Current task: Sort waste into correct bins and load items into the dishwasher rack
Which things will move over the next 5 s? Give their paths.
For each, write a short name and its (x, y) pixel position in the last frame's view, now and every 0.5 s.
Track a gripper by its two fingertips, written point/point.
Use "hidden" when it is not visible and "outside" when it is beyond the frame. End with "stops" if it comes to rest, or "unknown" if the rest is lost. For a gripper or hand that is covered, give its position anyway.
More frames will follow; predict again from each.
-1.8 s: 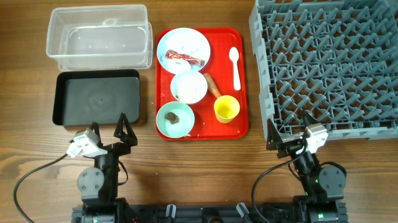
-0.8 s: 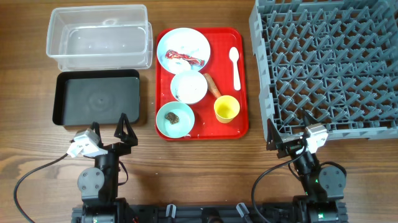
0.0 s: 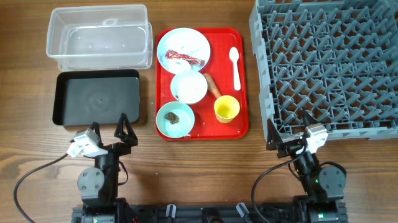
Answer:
red candy wrapper: (185, 58) (185, 58) (185, 58) (185, 58) (185, 58) (186, 59) (155, 46) (124, 34) (118, 31) (118, 31) hidden
crumpled white napkin: (180, 64) (180, 64) (180, 64) (180, 64) (180, 64) (180, 64) (138, 59) (96, 54) (87, 53) (87, 53) hidden
robot's left gripper: (97, 122)/(123, 114) (93, 123)/(120, 114) (92, 90)/(123, 85) (178, 18)/(207, 19) (171, 58)/(193, 43) (183, 53)/(183, 53) (100, 17)/(107, 10) (170, 13)/(199, 16) (181, 34)/(200, 37) (184, 34)/(184, 34) (106, 40)/(133, 30)
robot's right gripper: (269, 119)/(301, 111) (275, 115)/(309, 106) (278, 95)/(316, 79) (260, 64)/(289, 61) (258, 67)/(285, 66) (257, 67)/(283, 68) (257, 67)/(283, 68) (257, 68)/(283, 69) (256, 71)/(283, 73) stops

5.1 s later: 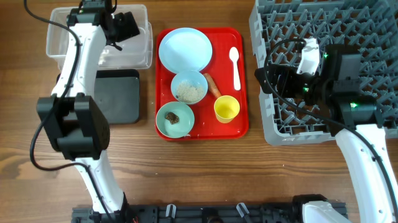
light blue bowl: (189, 87) (189, 87) hidden hidden (131, 84) (115, 80) (103, 76) (119, 76) (178, 75) (192, 88) (192, 90)
white rice: (189, 92) (189, 92) hidden hidden (130, 92) (112, 98) (99, 101) stops
green bowl: (175, 120) (175, 120) (174, 120) (173, 120) (173, 120) (173, 120) (173, 120) (173, 120) (173, 120) (170, 117) (153, 103)
robot's left gripper: (107, 40)/(134, 30) (194, 72)/(214, 73) (204, 94)/(205, 94) (211, 85)/(211, 85) (120, 76)/(120, 76) (101, 76)/(101, 76) (91, 67)/(91, 67) (97, 65)/(97, 65) (202, 74)/(202, 74) (192, 95)/(210, 101) (185, 121)/(195, 123)

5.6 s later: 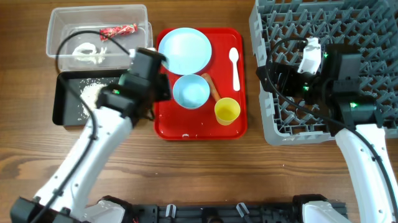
green bowl: (132, 85) (118, 89) (132, 85) (174, 119) stops
yellow cup: (228, 111) (228, 111) (228, 111) (228, 111) (228, 111) (229, 110) (218, 96) (204, 80) (209, 71) (242, 75) (258, 84)
carrot: (212, 89) (212, 89) (212, 89) (226, 85) (230, 85) stops
robot's left gripper: (161, 85)/(161, 85) (118, 79)/(118, 79) (128, 76)/(128, 76) (193, 121)/(193, 121) (186, 90)/(211, 92) (217, 102)/(224, 104) (190, 74)/(190, 74) (177, 64)/(177, 64) (185, 68)/(185, 68) (173, 69)/(186, 65) (150, 81)/(174, 77)
robot's right gripper: (258, 71)/(284, 74) (258, 70)/(284, 75) (258, 71)/(284, 75) (258, 70)/(284, 76) (253, 70)/(279, 74) (253, 72)/(279, 76) (242, 72)/(265, 67) (201, 85)/(200, 63) (194, 79)/(195, 65) (234, 76)/(246, 79) (288, 90)/(310, 95)

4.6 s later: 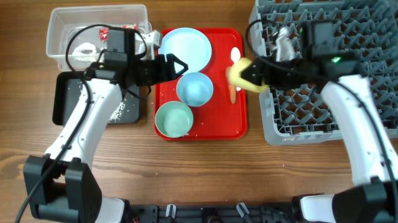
light blue bowl: (194, 89) (194, 89) (194, 89) (194, 89) (210, 74) (258, 27) (293, 32) (299, 29) (295, 21) (288, 19) (275, 29)
yellow cup: (246, 75) (260, 85) (274, 95) (284, 102) hidden (284, 102) stops
robot's left gripper: (171, 71)/(187, 67) (149, 81)/(173, 77) (148, 82)/(173, 77) (95, 76)/(125, 63) (85, 78)/(114, 63) stops
robot's right gripper: (242, 76)/(257, 79) (288, 89)/(310, 95) (276, 93)/(306, 99) (225, 50)/(252, 52) (212, 86)/(213, 87) (289, 30)/(290, 31) (308, 28)/(308, 27) (307, 29)/(307, 28) (310, 1)/(310, 1) (284, 11)/(286, 8) (254, 15)/outside

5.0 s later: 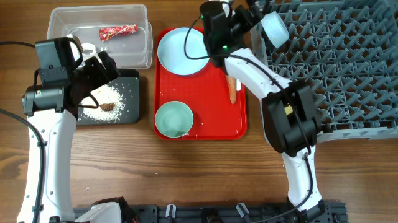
carrot: (231, 85) (231, 85) (231, 85) (227, 86) (224, 88) (223, 88) (219, 84) (124, 94) (101, 104) (103, 114) (103, 114)
robot's left gripper: (85, 78)/(114, 63) (89, 74)/(118, 59) (210, 60)/(236, 62) (222, 78)/(235, 79) (222, 80)/(233, 80) (220, 76)/(234, 76) (223, 83)/(227, 83) (99, 71)/(102, 68) (100, 115)/(109, 99) (73, 100)/(89, 70) (72, 101)/(89, 71)
robot's right gripper: (250, 15)/outside outside (331, 22)/(361, 41) (330, 26)/(360, 45) (330, 28)/(360, 47) (330, 28)/(360, 47) (329, 29)/(360, 47) (329, 29)/(360, 48) (330, 28)/(360, 47) (224, 52)/(255, 54) (180, 106)/(193, 104)

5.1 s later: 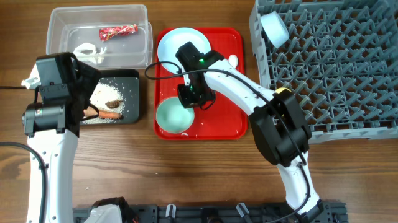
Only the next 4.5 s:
green bowl: (175, 115) (248, 66) (321, 39) (304, 52) (296, 59) (287, 66) (282, 71) (282, 71) hidden (282, 71)
robot's right gripper: (186, 107)/(189, 106) (304, 38)/(304, 38) (318, 37)/(318, 37) (309, 41)/(309, 41) (306, 46)/(307, 44) (269, 57)/(273, 48) (184, 44)/(210, 29) (201, 62)/(213, 63) (212, 69)/(213, 69) (315, 0)/(315, 0)

